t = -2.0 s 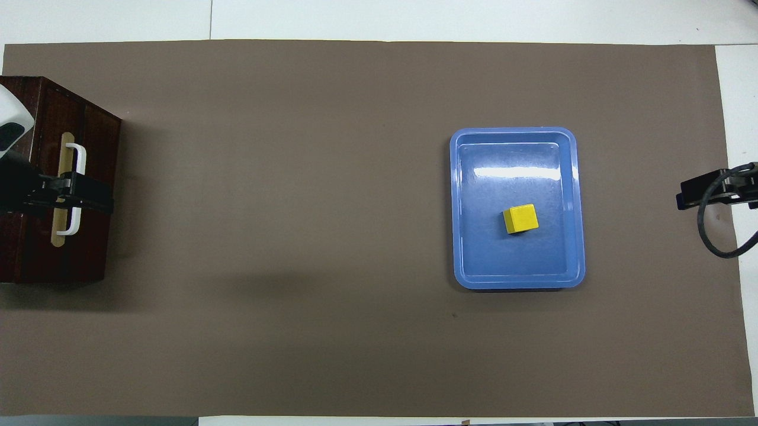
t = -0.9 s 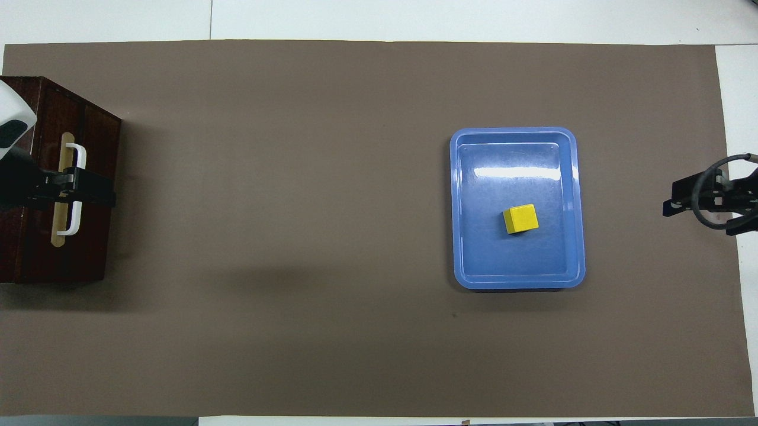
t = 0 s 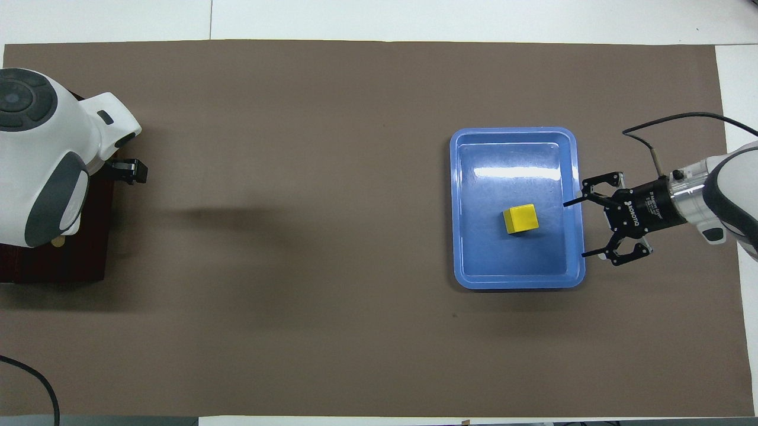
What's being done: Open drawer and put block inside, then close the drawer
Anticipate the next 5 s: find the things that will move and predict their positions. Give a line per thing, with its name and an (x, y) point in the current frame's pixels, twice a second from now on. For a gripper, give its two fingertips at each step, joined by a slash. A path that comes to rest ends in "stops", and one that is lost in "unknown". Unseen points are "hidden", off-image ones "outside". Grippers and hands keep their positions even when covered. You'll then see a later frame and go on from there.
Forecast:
yellow block: (520, 219) (520, 219) (520, 219) (520, 219) (520, 219) (520, 219) (520, 219) (520, 218) (519, 206) (457, 167) (359, 176)
wooden drawer with white handle: (17, 183) (17, 183) (17, 183) (17, 183) (24, 182) (63, 181) (88, 180) stops
robot's left gripper: (127, 177)/(68, 170) (129, 178)/(72, 174) (121, 183)/(65, 176) (127, 182)/(73, 174) (139, 181)/(87, 173) (182, 181)/(132, 170) (212, 182)/(164, 170) (206, 170)/(152, 162) (222, 144)/(168, 167) (249, 135)/(226, 191) (261, 142)/(260, 201)
robot's right gripper: (582, 252)/(565, 207) (555, 244)/(542, 202) (543, 230)/(531, 189) (540, 232)/(528, 191) (535, 234)/(521, 194) (534, 235)/(520, 195) (535, 236)/(521, 196) (532, 234)/(520, 199) (528, 219)/(521, 195) (467, 180)/(461, 151) (361, 189)/(358, 159)

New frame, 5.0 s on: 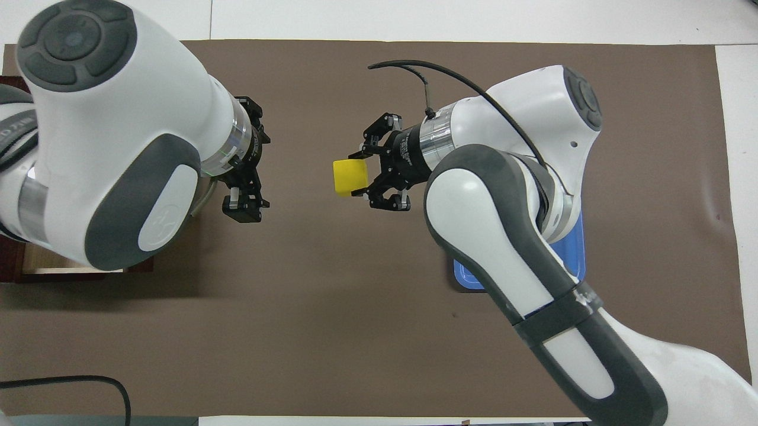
yellow block: (351, 176) (340, 183) (337, 186) (337, 186) (338, 186) (338, 186) (339, 184) (337, 183) (326, 184) (221, 163) (85, 140)
robot's left gripper: (263, 143)/(263, 202) (295, 155)/(300, 207) (318, 159)/(323, 212) (323, 163)/(328, 215) (326, 162)/(330, 212) (326, 167)/(329, 205) (327, 171)/(330, 201) (326, 169)/(329, 199) (318, 168)/(320, 199) (204, 134)/(199, 167) (65, 118)/(58, 151)
robot's right gripper: (356, 191)/(353, 160) (344, 199)/(342, 169) (342, 202)/(341, 172) (343, 202)/(341, 171) (344, 201)/(342, 171) (344, 201)/(342, 171) (344, 200)/(342, 170) (347, 208)/(346, 159) (400, 181)/(402, 129) (557, 182)/(526, 134) (690, 170)/(628, 166)

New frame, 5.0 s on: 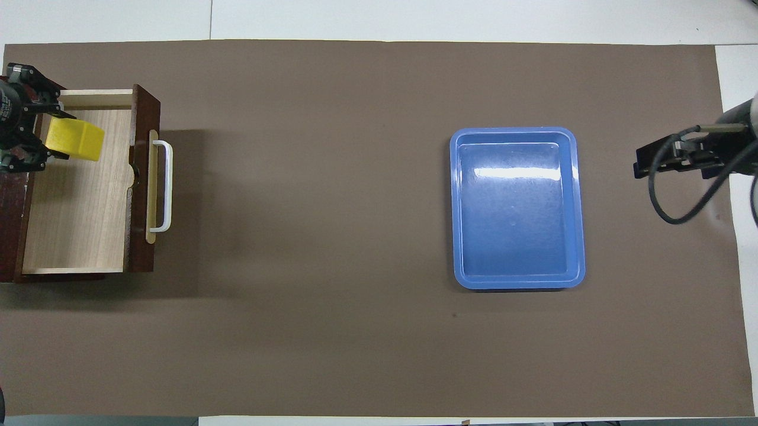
yellow block: (75, 138) (100, 170) (107, 187) (105, 194) (105, 194) hidden (75, 195) (50, 195) hidden hidden hidden
wooden drawer with white handle: (91, 180) (91, 180) (91, 180) (91, 180) (91, 180) (89, 180) (65, 180) (35, 181) (21, 182) stops
robot's left gripper: (65, 119)/(59, 152) (87, 152)/(82, 182) (99, 172)/(96, 200) (79, 152)/(77, 204) (160, 148)/(163, 200) (159, 161)/(160, 208) (122, 155)/(120, 203) (72, 151)/(68, 200) (55, 153)/(52, 202) (53, 148)/(49, 198) (78, 120)/(67, 174)
robot's right gripper: (699, 170)/(636, 169) (735, 211)/(667, 213) stops

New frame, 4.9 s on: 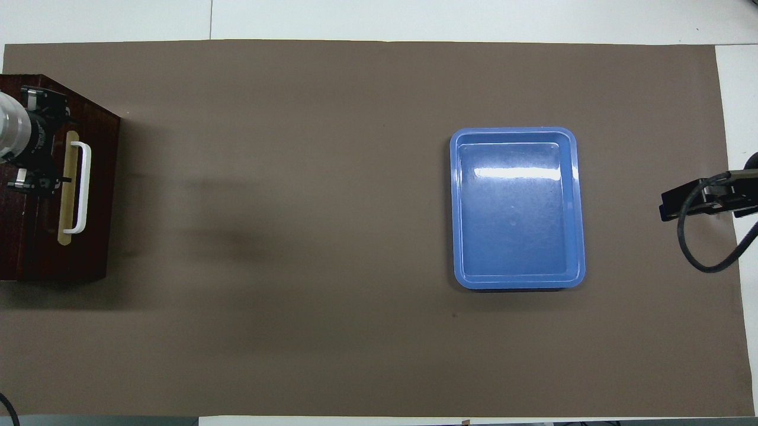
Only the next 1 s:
robot's left gripper: (66, 122)/(59, 176) (114, 131)/(80, 180) (120, 171)/(58, 188)

